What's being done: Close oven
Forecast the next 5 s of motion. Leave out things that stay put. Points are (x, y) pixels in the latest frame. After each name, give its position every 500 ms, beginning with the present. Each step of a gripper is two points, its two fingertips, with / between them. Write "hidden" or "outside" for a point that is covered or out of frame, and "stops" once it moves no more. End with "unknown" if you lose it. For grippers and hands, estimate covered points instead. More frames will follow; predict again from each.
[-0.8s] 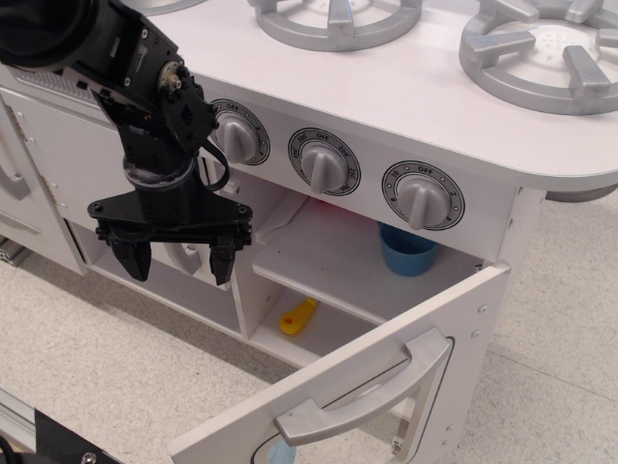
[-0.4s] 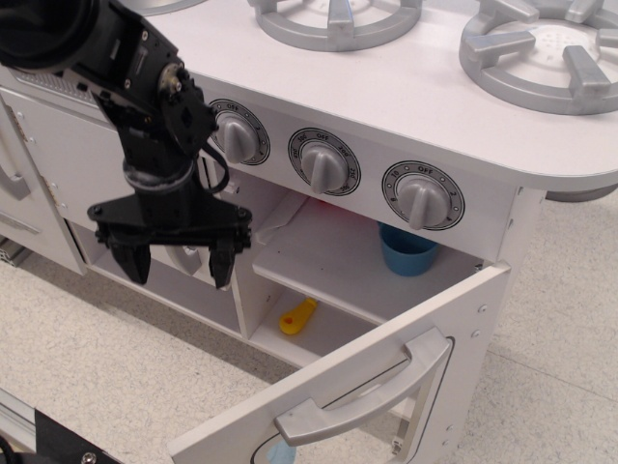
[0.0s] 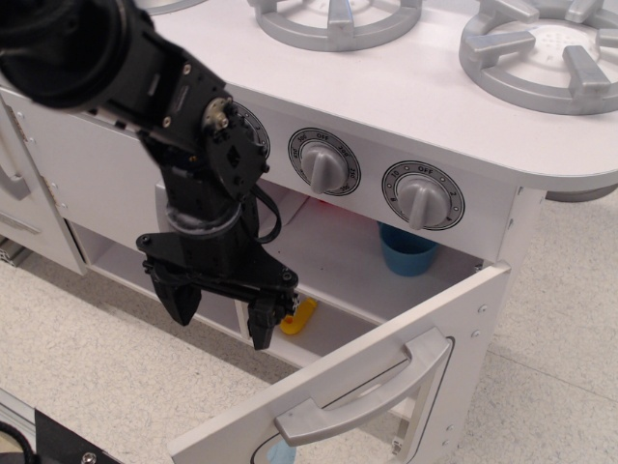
white oven door with window and gray handle: (350, 432) (350, 432) (346, 423) (337, 401) (329, 378) (326, 368) (326, 365) (330, 352) (336, 332) (343, 316) (348, 308)
black robot gripper: (183, 325)/(262, 349) (192, 367)/(266, 405) (196, 378)/(267, 422) (193, 341)/(262, 381) (190, 304)/(257, 340) (179, 322)/(247, 354) (161, 376)/(235, 403) (166, 371)/(240, 393) (186, 328)/(258, 341) (204, 299)/(273, 305) (213, 286)/(281, 290)

